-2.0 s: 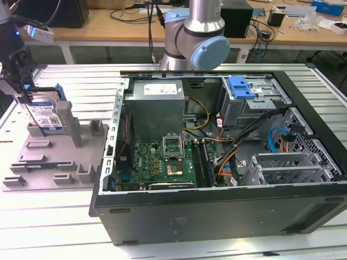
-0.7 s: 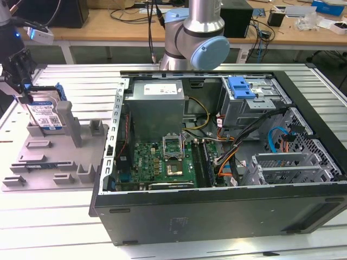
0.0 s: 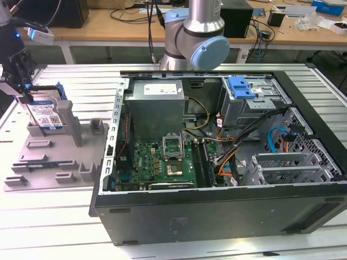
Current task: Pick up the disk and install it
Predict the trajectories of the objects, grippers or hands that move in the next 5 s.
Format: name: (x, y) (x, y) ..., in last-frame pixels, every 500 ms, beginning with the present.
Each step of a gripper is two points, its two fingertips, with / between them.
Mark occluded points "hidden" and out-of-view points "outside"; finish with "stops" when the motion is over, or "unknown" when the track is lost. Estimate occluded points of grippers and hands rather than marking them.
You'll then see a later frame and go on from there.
hard disk in blue caddy: (45, 109) (45, 109) (45, 109) (45, 109) (45, 108) (44, 107) (42, 104) (41, 101) (39, 98) (38, 95) (35, 91)
gripper: (31, 97)/(27, 104) (31, 97)/(27, 104) (31, 97)/(27, 104) (31, 97)/(27, 104) (31, 97)/(27, 103) (30, 95)/(26, 102) (29, 93)/(25, 99) (27, 90)/(23, 97) (25, 86)/(21, 93) (23, 82)/(19, 89) (20, 76)/(15, 83)

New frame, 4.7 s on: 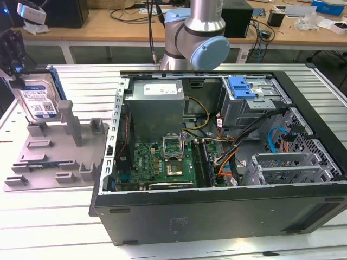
hard disk in blue caddy: (37, 94) (34, 89) (32, 84) (29, 80) (26, 72) (23, 64) (20, 55) (16, 47) (15, 44) stops
gripper: (22, 81)/(18, 87) (18, 74)/(14, 81) (15, 69)/(10, 75) (12, 62)/(7, 69) (7, 54)/(2, 60) (2, 45)/outside outside outside outside outside outside

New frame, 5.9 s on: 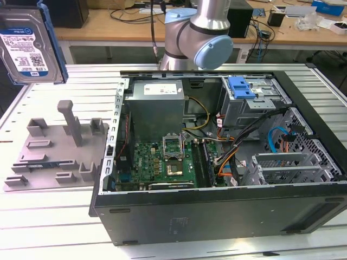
hard disk in blue caddy: (27, 45) (37, 48) (47, 51) (57, 55) (77, 58) (94, 63) (109, 66) (129, 70) (149, 75) (166, 78) (183, 82)
gripper: (5, 25)/outside (14, 27)/(8, 33) (21, 29)/(15, 35) (35, 32)/(29, 39) (56, 35)/(51, 43) (76, 40)/(73, 48) (91, 43)/(88, 51) (106, 46)/(104, 55) (130, 50)/(130, 59) (146, 53)/(146, 63) (160, 56)/(162, 65)

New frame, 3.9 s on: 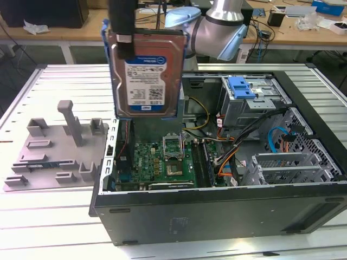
hard disk in blue caddy: (145, 74) (162, 78) (180, 81) (197, 84) (213, 88) (229, 91) (232, 92) (233, 92) (233, 92) (235, 93) (239, 94)
gripper: (125, 50)/(124, 58) (143, 53)/(143, 62) (158, 55)/(159, 65) (177, 58)/(180, 68) (195, 61)/(199, 72) (212, 65)/(217, 75) (213, 65)/(218, 76) (213, 65)/(218, 76) (213, 65)/(218, 76) (214, 65)/(219, 76) (219, 68)/(224, 79)

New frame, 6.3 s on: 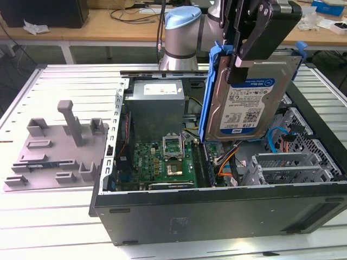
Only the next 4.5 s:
hard disk in blue caddy: (247, 97) (246, 97) (245, 96) (245, 95) (245, 95) (245, 95) (245, 96) (247, 97) (253, 99) (259, 101)
gripper: (225, 70)/(231, 81) (225, 70)/(231, 81) (224, 69)/(230, 80) (224, 68)/(229, 80) (224, 68)/(229, 80) (224, 68)/(229, 80) (224, 68)/(229, 80) (226, 70)/(232, 82) (232, 73)/(238, 85) (243, 74)/(249, 86)

